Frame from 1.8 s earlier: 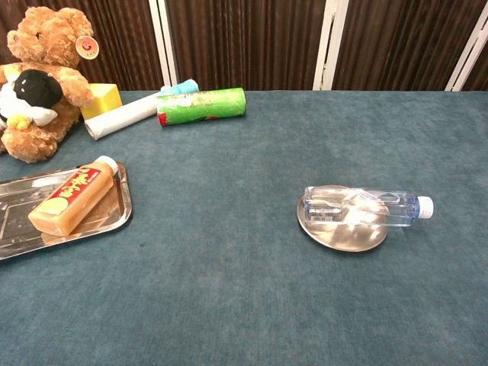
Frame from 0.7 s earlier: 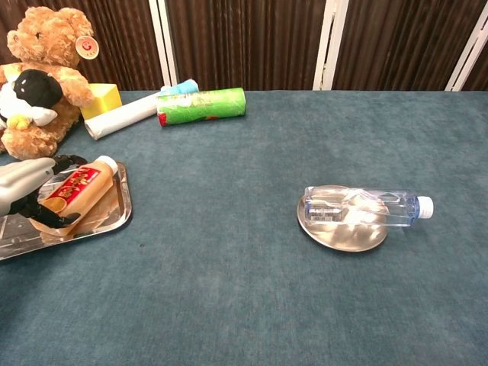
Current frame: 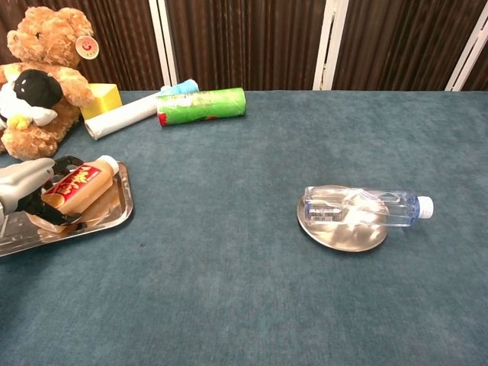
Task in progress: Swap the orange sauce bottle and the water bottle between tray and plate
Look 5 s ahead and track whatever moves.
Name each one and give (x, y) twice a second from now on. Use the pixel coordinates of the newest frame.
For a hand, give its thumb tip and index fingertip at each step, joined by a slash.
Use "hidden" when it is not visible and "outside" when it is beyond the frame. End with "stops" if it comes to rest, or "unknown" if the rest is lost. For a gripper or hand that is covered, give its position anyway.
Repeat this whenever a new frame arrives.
orange sauce bottle: (72, 194) (63, 169) (145, 154) (218, 151) (235, 167) stops
clear water bottle: (366, 207) (366, 207) (366, 207) (366, 207) (366, 207) (366, 207) (366, 207) (366, 208) (363, 206) (311, 221) (239, 245)
left robot hand: (81, 216)/(82, 163) (73, 192)/(67, 140) (148, 179)/(150, 126) (213, 176)/(224, 124) (222, 175)/(237, 124) (116, 179)/(136, 119) outside outside outside outside outside
right robot hand: outside outside outside outside outside (419, 246)/(372, 146) (378, 238)/(348, 167) (342, 230)/(330, 187) (330, 225)/(326, 185) (278, 243)/(270, 197) (213, 275)/(188, 209)

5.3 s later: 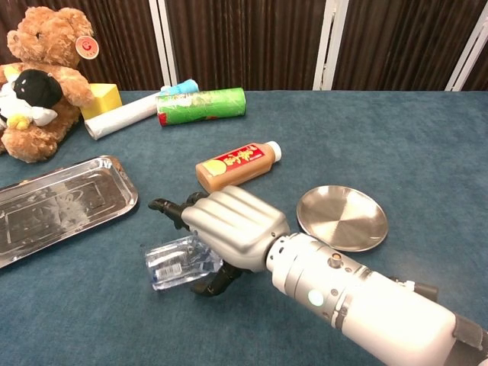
orange sauce bottle: (237, 167) (237, 167) (237, 167) (237, 167) (238, 168) (245, 154) (291, 152) (362, 191) (357, 209) stops
clear water bottle: (210, 255) (204, 239) (203, 234) stops
right robot hand: (192, 288)/(149, 205) (222, 198)/(190, 115) (240, 173)/(204, 109) (254, 178)/(217, 124) (250, 185)/(222, 142) (249, 172)/(232, 135) (291, 173)/(276, 131) (364, 213)/(344, 172) (361, 233)/(327, 183) (370, 226)/(319, 152) (432, 188)/(397, 110)

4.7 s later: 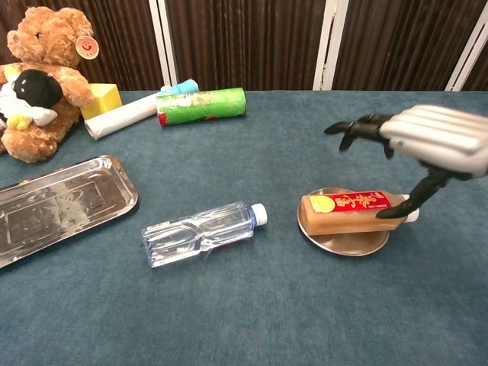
clear water bottle: (203, 234) (203, 234) (203, 234) (203, 234) (204, 231) (186, 200) (128, 183) (67, 192) (70, 202) (71, 207) (70, 210)
left robot hand: outside (80, 220)/(120, 145) (181, 252)/(221, 181) (191, 254)/(221, 189) (193, 252)/(210, 204) (175, 223)/(185, 180) (119, 205)/(127, 162) (60, 210)/(69, 172) (51, 209)/(69, 155) outside outside
right robot hand: (377, 216)/(325, 132) (480, 164)/(461, 91) outside outside outside outside outside (486, 180)/(460, 117) (486, 180)/(464, 116) outside outside

